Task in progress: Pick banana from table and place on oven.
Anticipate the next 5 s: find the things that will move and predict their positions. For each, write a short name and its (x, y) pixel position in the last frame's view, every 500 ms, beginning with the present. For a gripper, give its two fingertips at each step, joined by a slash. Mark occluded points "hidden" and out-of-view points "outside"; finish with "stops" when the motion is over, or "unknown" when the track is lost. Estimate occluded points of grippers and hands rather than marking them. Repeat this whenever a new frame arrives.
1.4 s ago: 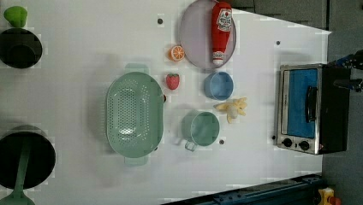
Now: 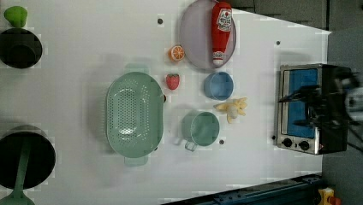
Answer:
peeled toy banana: (233, 109) (233, 109) (233, 109) (233, 109) (258, 106) (284, 103) (311, 99) (332, 101) (353, 103) (349, 106) (343, 110)
black robot gripper: (278, 101)/(293, 123) (251, 100)/(265, 119) (225, 109)/(240, 125) (216, 108)/(229, 122) (244, 106)/(254, 119) (273, 105)/(280, 115) (302, 104)/(306, 112) (324, 105)/(328, 111) (345, 106)/(349, 111) (349, 103)/(355, 114) (351, 98)/(361, 117)

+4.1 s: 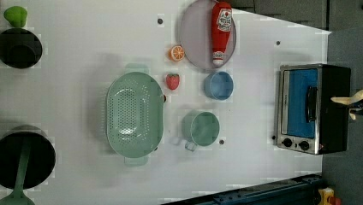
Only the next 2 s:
peeled toy banana: (354, 104) (348, 107) (342, 110) stops
black robot gripper: (347, 107)/(350, 112) (349, 102)/(356, 115) (351, 97)/(361, 118) (348, 100)/(361, 119) outside

